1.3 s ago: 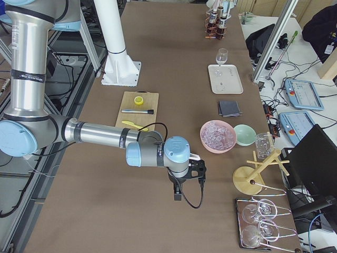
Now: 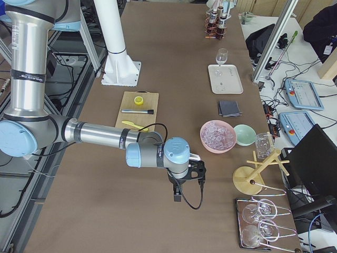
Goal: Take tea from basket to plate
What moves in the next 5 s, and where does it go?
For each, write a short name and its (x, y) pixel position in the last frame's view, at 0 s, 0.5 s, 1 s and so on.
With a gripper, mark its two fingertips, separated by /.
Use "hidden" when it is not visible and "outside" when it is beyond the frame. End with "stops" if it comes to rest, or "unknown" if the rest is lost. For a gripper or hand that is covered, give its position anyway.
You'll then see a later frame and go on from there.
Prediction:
copper wire basket: (215, 25) (215, 25) (215, 25) (215, 25) (215, 25) (214, 24) (207, 26) (195, 29) (184, 32) (179, 38) (176, 45)
tea bottle: (221, 26) (221, 26) (221, 26) (221, 26) (220, 26) (220, 25) (212, 27) (202, 30) (191, 33) (185, 40) (182, 49)
tea bottle: (212, 22) (212, 22) (212, 22) (212, 22) (211, 21) (211, 21) (203, 22) (191, 24) (180, 26) (175, 32) (172, 40)
tea bottle: (219, 19) (219, 19) (219, 19) (219, 19) (219, 19) (219, 19) (212, 20) (203, 22) (194, 24) (190, 28) (188, 34)
right gripper: (177, 201)/(177, 192) (177, 201)/(177, 192) (177, 201)/(177, 192) (178, 200)/(178, 191) (179, 198)/(179, 189) (179, 196)/(179, 187) (180, 196)/(180, 187) (181, 197)/(180, 188) (182, 199)/(180, 189) (182, 177)/(184, 171) (182, 147)/(190, 145)

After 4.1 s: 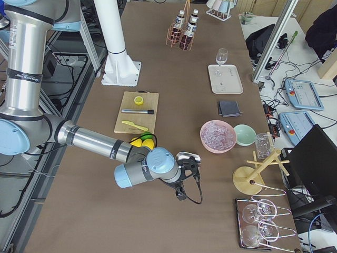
copper wire basket: (181, 33) (178, 40) (176, 47) (173, 54) (173, 64) stops
tea bottle: (188, 34) (185, 43) (181, 51) (178, 60) (179, 68) stops
tea bottle: (177, 27) (174, 34) (171, 42) (169, 49) (169, 58) stops
tea bottle: (192, 24) (189, 30) (187, 35) (185, 41) (185, 53) (182, 54) stops
left gripper: outside outside outside (168, 24)/(172, 25) (172, 33)/(176, 34) (173, 35)/(178, 36) stops
right gripper: (182, 199)/(180, 190) (182, 169)/(186, 164) (182, 139)/(191, 138) (182, 110)/(196, 112) (180, 87)/(193, 92) (178, 85)/(192, 89) (175, 80)/(189, 84) (171, 73)/(185, 77) (167, 66)/(181, 69) (167, 62)/(181, 66) (168, 59)/(182, 63)

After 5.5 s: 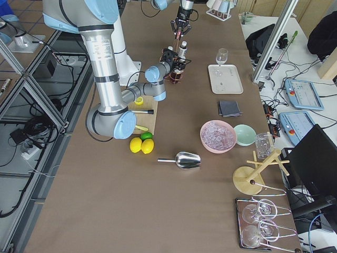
tea bottle: (178, 70) (178, 70) (177, 70) (177, 70) (177, 70) (177, 70) (177, 70) (178, 68) (179, 66) (183, 65) (188, 63)
right gripper: (170, 57)/(184, 61) (172, 56)/(184, 60) (174, 56)/(184, 59) (176, 56)/(184, 59) (178, 56)/(184, 59) (178, 56)/(184, 59) (177, 56)/(183, 59) (178, 55)/(184, 57) (179, 53)/(185, 55) (183, 51)/(189, 53) (188, 48)/(194, 51)

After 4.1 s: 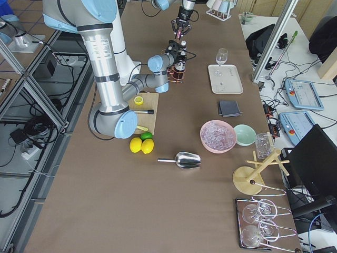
copper wire basket: (173, 65) (174, 64) (175, 63) (178, 59) (185, 48) (190, 38) (192, 30) (201, 24) (208, 20) stops
tea bottle: (180, 66) (184, 64) (189, 62) (197, 63) (210, 67) (222, 69) (230, 68) (228, 72) (226, 74) stops
tea bottle: (168, 60) (169, 59) (170, 58) (173, 54) (181, 43) (186, 33) (188, 24) (197, 20) (203, 17) stops
tea bottle: (181, 54) (182, 53) (183, 52) (186, 48) (194, 38) (199, 29) (200, 23) (208, 19) (213, 16) stops
left gripper: (176, 35)/(181, 36) (176, 35)/(181, 36) (177, 34)/(182, 35) (179, 29)/(184, 30) (185, 16)/(190, 17) (189, 9)/(193, 11) outside outside outside outside outside
right gripper: (180, 52)/(185, 54) (185, 50)/(190, 52) (190, 48)/(196, 50) (198, 48)/(204, 50) (212, 52)/(218, 54) (224, 54)/(230, 56) (232, 54)/(238, 56) (229, 58)/(235, 60) (227, 61)/(233, 63) (226, 60)/(233, 64) (224, 60)/(232, 64)

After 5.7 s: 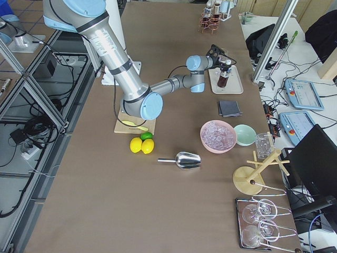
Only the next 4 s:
right gripper: (220, 60)/(231, 65) (212, 74)/(218, 75) (204, 89)/(205, 86) (196, 104)/(192, 97) (182, 131)/(182, 123) (177, 153)/(178, 145) (172, 175)/(174, 167) (173, 179)/(174, 171) (174, 180)/(174, 172)

